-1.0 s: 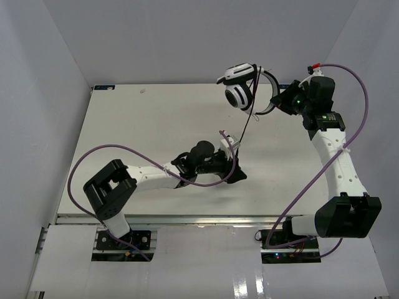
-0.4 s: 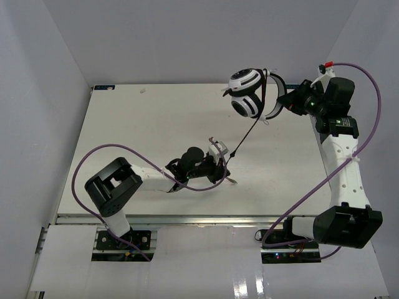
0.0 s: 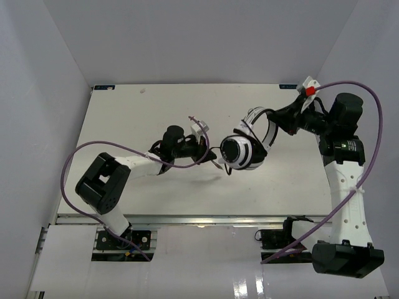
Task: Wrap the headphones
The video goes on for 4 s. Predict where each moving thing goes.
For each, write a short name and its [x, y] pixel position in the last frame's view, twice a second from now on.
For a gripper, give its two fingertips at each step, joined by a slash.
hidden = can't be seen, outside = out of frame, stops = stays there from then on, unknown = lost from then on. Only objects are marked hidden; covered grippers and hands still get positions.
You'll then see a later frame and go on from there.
black and white headphones: [248, 141] [245, 149] [238, 146] [232, 144] [225, 142] [221, 139] [217, 143] stops
robot's left gripper: [216, 156]/[216, 156] [218, 146]/[218, 146] [222, 152]/[222, 152] [227, 147]/[227, 147] [222, 140]/[227, 137] [216, 139]/[223, 134] [209, 143]/[222, 136] [205, 144]/[219, 136] [181, 139]/[196, 141]
robot's right gripper: [268, 114]/[268, 114] [266, 129]/[266, 129] [260, 120]/[260, 120] [258, 127]/[258, 127] [249, 135]/[250, 135] [244, 132]/[252, 131] [239, 133]/[256, 130] [241, 132]/[257, 127] [253, 133]/[270, 127]

